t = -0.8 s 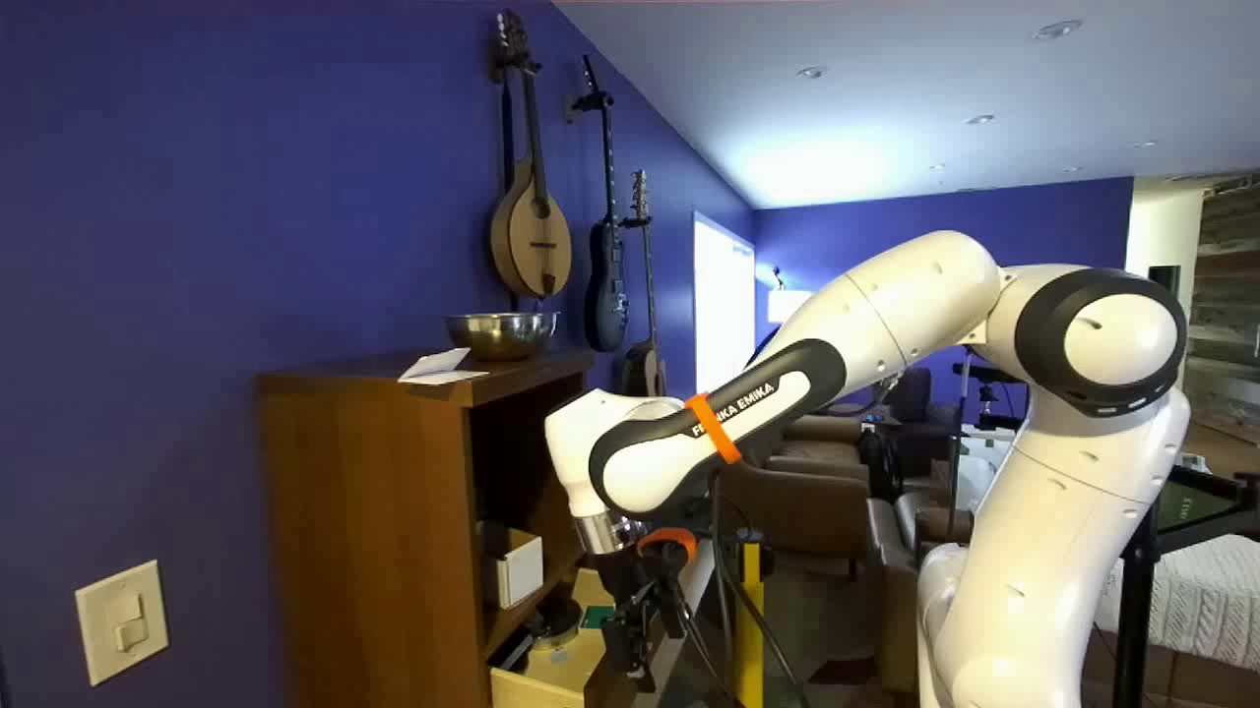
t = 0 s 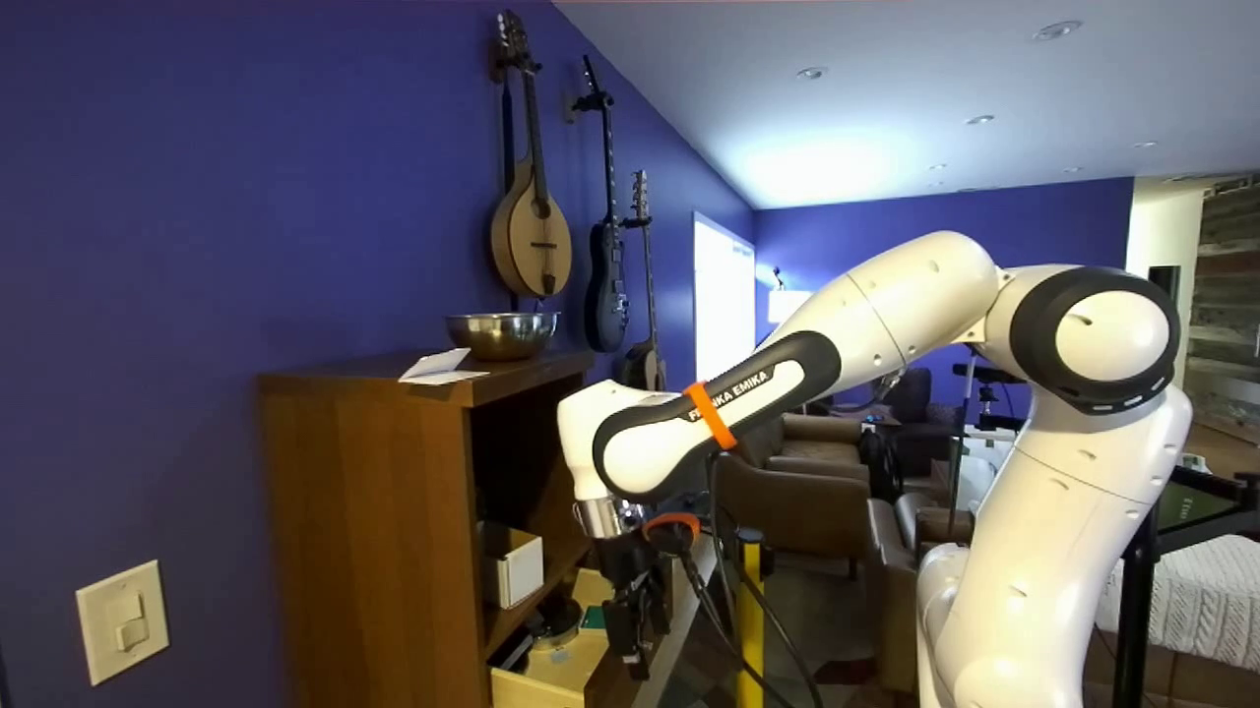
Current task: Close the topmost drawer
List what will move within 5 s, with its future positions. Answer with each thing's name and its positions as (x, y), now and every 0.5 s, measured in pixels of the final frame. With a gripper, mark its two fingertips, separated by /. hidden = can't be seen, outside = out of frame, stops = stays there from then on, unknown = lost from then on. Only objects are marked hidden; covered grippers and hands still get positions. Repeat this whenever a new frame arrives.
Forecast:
wooden drawer with pale interior: (569, 647) (569, 647) (569, 647) (569, 647) (569, 647) (569, 647) (569, 647) (565, 646) (551, 642) (533, 636) (524, 631)
gripper: (662, 629)/(641, 671) (679, 607)/(653, 632) (673, 603)/(643, 626) (668, 607)/(642, 632) (686, 614)/(665, 639) (669, 591)/(652, 624) (673, 602)/(655, 635) (657, 612)/(637, 643) (632, 607)/(611, 637) (589, 607)/(567, 635) (577, 589)/(553, 613)

